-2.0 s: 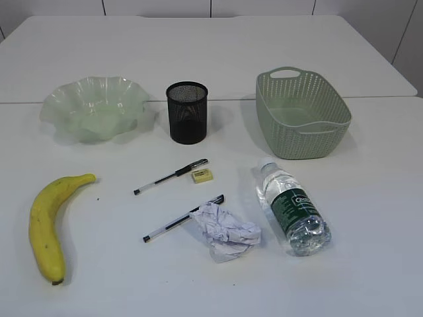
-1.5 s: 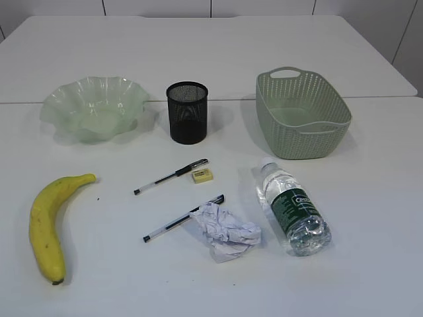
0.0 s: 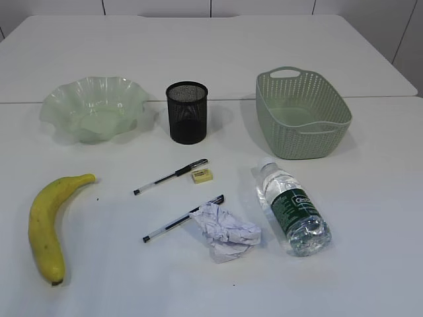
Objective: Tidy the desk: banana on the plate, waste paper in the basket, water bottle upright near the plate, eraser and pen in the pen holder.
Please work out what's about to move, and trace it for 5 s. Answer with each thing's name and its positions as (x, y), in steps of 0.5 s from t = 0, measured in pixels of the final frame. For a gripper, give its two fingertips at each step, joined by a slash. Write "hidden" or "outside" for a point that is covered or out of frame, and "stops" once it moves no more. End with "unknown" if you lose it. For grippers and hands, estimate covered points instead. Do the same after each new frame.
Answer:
robot's left gripper: outside outside outside/(18, 151) (38, 179)/(76, 174) (28, 188)/(67, 185) (30, 210)/(68, 207) (38, 200)/(74, 198) (26, 201)/(60, 196) (26, 209)/(60, 204) (30, 213)/(61, 207) (37, 221)/(60, 216)

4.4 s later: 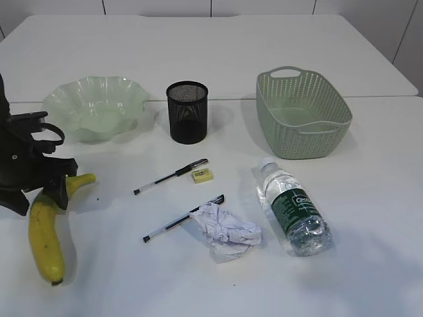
yellow banana: (49, 225) (48, 221) (47, 209) (48, 98) (81, 75) (84, 78) (87, 81) (90, 84) (91, 91) (92, 98) (92, 102)
robot's left gripper: (29, 212)/(61, 206) (35, 221)/(61, 216) (37, 205)/(54, 202) (37, 86)/(54, 84) (69, 70)/(83, 67) (74, 72)/(86, 65) (89, 89)/(98, 81) (79, 85)/(88, 77) (74, 87)/(85, 78) (73, 93)/(85, 83) (71, 95)/(87, 83)

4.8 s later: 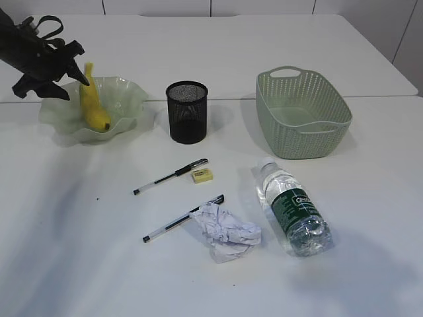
robot's left gripper: (71, 95)/(86, 83) (67, 85)/(83, 72) (27, 56)/(51, 49) (43, 61)/(68, 61) outside/(18, 88) outside outside outside outside outside outside
robot's right gripper: outside outside outside outside outside outside outside (314, 146)/(341, 126) (248, 210)/(274, 187) (210, 238)/(234, 205) (213, 243)/(236, 210)

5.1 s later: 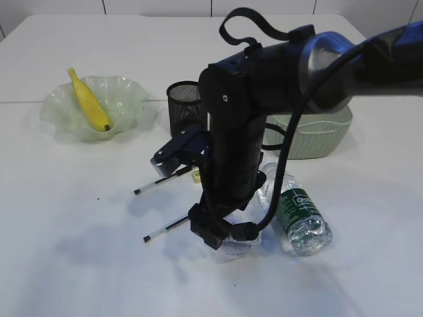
crumpled white paper: (227, 232) (223, 212) (219, 193) (243, 160) (303, 108) (328, 82) (307, 89) (301, 97) (296, 104) (290, 112) hidden
robot's right gripper: (212, 244)/(234, 211) (217, 256)/(234, 228) (228, 239)/(231, 236) (221, 162)/(224, 160) (310, 114)/(313, 112) (319, 69)/(322, 68) (295, 96)/(309, 91) (287, 84)/(315, 77) (303, 71)/(336, 67) (269, 129)/(301, 120) (265, 166)/(295, 158)

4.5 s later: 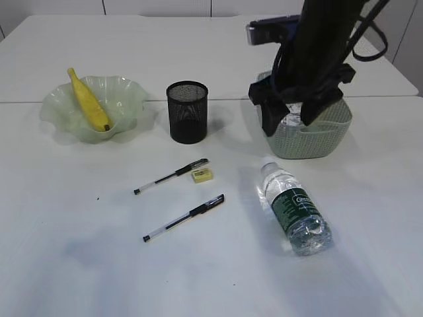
water bottle with green label: (294, 208) (294, 208) (294, 208) (294, 208) (293, 209) (293, 189) (314, 169) (367, 168) (380, 139) (347, 106) (273, 73)
robot's right gripper: (269, 131)/(301, 122) (265, 168)/(294, 159) (260, 185)/(295, 175) (258, 196)/(293, 187) (263, 198)/(288, 192) (263, 186)/(287, 180) (271, 138)/(297, 132) (331, 151)/(363, 143) (346, 113)/(374, 95) (314, 83)/(340, 67) (240, 41)/(261, 25)

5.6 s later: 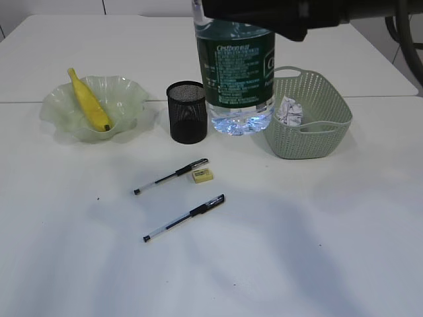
water bottle with green label: (235, 44) (236, 42) (237, 40) (234, 32) (229, 32) (221, 44) (206, 57) (202, 61) (198, 71) (180, 80) (154, 95)
robot's left gripper: outside outside (1, 61)/(26, 69) (34, 32)/(61, 46) (100, 49)/(132, 68) (130, 51)/(153, 69) (138, 46)/(154, 66) (147, 63)/(161, 92) (148, 67)/(162, 95) (151, 73)/(163, 102) (159, 86)/(171, 116)
robot's right gripper: outside outside outside outside outside outside (177, 4)/outside (172, 9)/outside (167, 15)/outside (144, 27)/outside (113, 49)/(130, 18)

